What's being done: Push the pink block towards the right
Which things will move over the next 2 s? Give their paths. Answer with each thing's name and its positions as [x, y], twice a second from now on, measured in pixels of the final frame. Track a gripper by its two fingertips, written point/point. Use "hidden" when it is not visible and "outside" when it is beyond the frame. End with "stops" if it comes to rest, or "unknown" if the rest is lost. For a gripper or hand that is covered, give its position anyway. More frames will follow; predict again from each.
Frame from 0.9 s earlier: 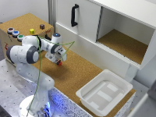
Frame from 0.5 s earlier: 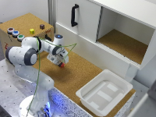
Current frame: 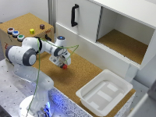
pink block: [65, 67] [68, 69] hidden hidden hidden
gripper: [63, 63]/[63, 63] [67, 65]/[67, 65] [69, 67]/[69, 67] [72, 68]/[72, 68] [74, 70]/[74, 70]

